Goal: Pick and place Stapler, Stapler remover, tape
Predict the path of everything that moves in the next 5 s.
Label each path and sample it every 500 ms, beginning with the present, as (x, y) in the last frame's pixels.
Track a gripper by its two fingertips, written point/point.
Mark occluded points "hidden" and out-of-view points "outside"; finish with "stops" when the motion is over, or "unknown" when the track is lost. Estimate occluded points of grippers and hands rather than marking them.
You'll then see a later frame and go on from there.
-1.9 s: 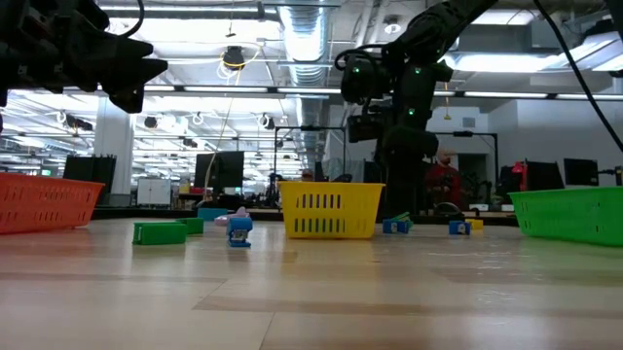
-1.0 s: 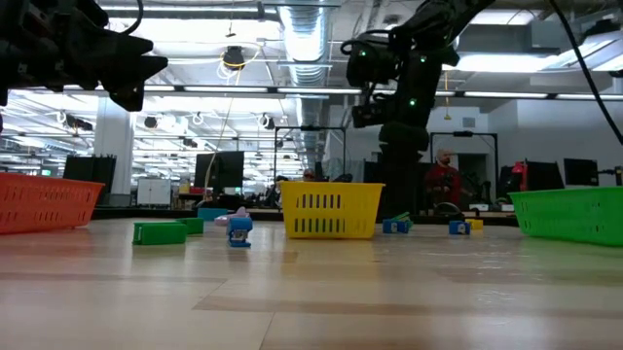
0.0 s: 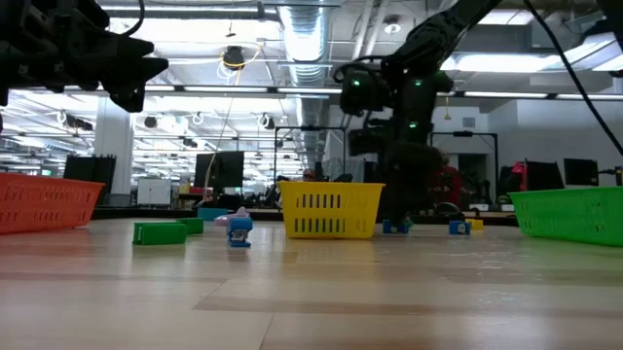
blue mini stapler: (395, 227) (395, 227) (395, 227) (395, 227) (393, 227) (392, 217) (395, 182) (417, 149) (453, 133) (507, 147) (561, 160)
robot's right gripper: (395, 224)/(386, 221) (396, 231)/(389, 227) (394, 228)/(388, 225) (394, 228)/(389, 225) (392, 226)/(389, 225) (394, 223)/(391, 222) (394, 177)/(390, 178) (403, 145)/(398, 148) (458, 131)/(447, 135) (532, 148)/(516, 153) (564, 158)/(545, 162)

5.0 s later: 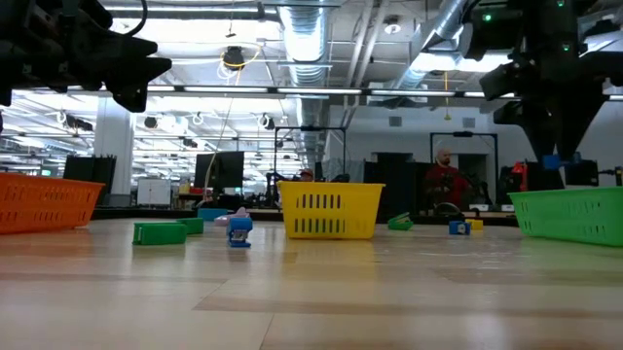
robot's right gripper: (564, 158)/(545, 162) (568, 159)/(541, 165) (515, 140)/(496, 147) (503, 156)/(470, 156) (491, 166)/(456, 164) (478, 200)/(443, 198) (477, 219)/(442, 218) (469, 219)/(445, 219) (471, 220)/(437, 218) (461, 210)/(426, 205) (479, 218)/(442, 211)

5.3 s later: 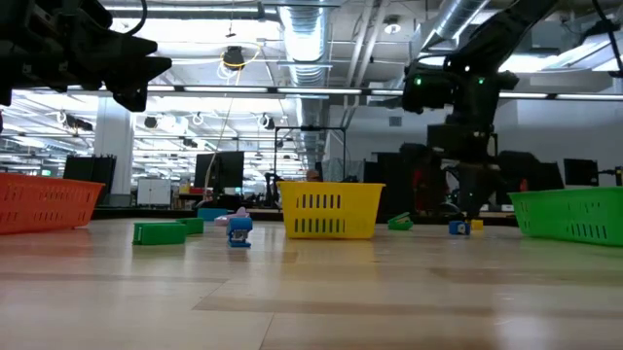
dark blue mini stapler: (459, 227) (451, 226) (441, 226) (438, 226) (438, 226) (438, 226) (438, 226) (431, 211) (455, 191) (508, 171) (551, 162)
robot's right gripper: (468, 221)/(434, 213) (476, 232)/(443, 226) (447, 210)/(427, 204) (443, 198)/(429, 195) (442, 201)/(432, 200) (446, 219)/(436, 219) (446, 229)/(437, 229) (440, 224)/(438, 224) (448, 180)/(445, 181) (508, 153)/(503, 155) (574, 162)/(567, 165)

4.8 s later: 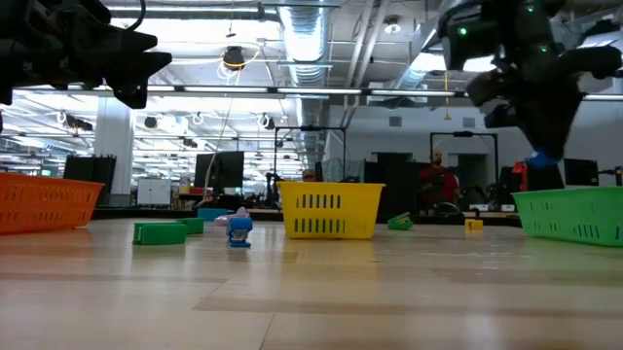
dark blue mini stapler: (543, 157) (567, 171) hidden hidden hidden hidden hidden hidden hidden hidden hidden
green mini stapler: (400, 223) (400, 223) (400, 223) (400, 223) (400, 223) (400, 223) (400, 223) (400, 223) (401, 223) (402, 223) (406, 185)
robot's right gripper: (556, 156)/(549, 159) (583, 167)/(573, 170) (580, 166)/(558, 173) (519, 156)/(503, 163) (431, 156)/(428, 162) (403, 186)/(404, 187) (400, 212)/(401, 211) (404, 223)/(403, 221) (406, 222)/(406, 222) (410, 221)/(409, 221) (409, 188)/(409, 189)

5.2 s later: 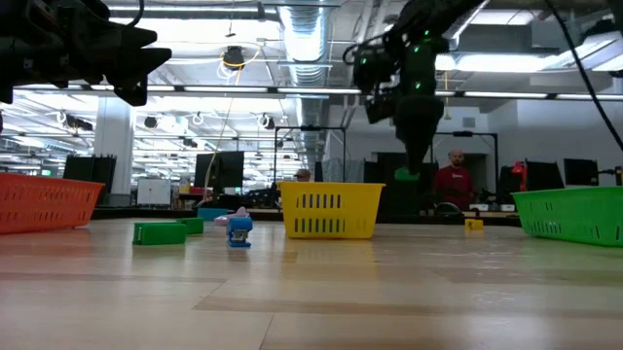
green mini stapler: (407, 173) (454, 149) (514, 137) (589, 146) (617, 150) (605, 161) hidden hidden hidden hidden hidden
robot's right gripper: (414, 172)/(414, 173) (451, 131)/(449, 133) (522, 132)/(517, 134) (611, 141)/(600, 145) outside outside/(611, 162) (610, 167)/(596, 172) (607, 159)/(575, 172) (489, 146)/(487, 151) (471, 156)/(475, 158) (459, 171)/(464, 169)

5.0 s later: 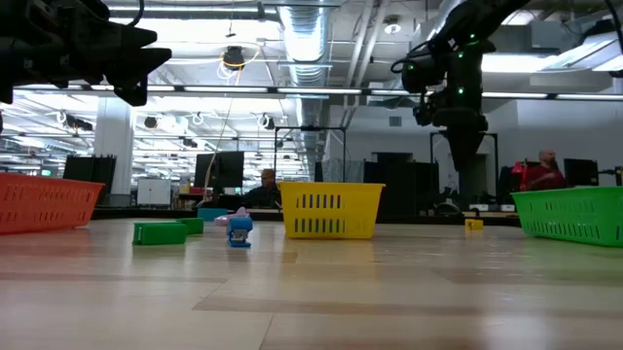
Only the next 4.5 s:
robot's right gripper: (459, 171)/(464, 169) (450, 193)/(459, 189) (457, 209)/(464, 205) (449, 175)/(459, 175) (466, 201)/(477, 199) (466, 224)/(476, 221) (467, 225)/(473, 223) (468, 226)/(473, 224) (469, 226)/(471, 225) (469, 216)/(472, 215)

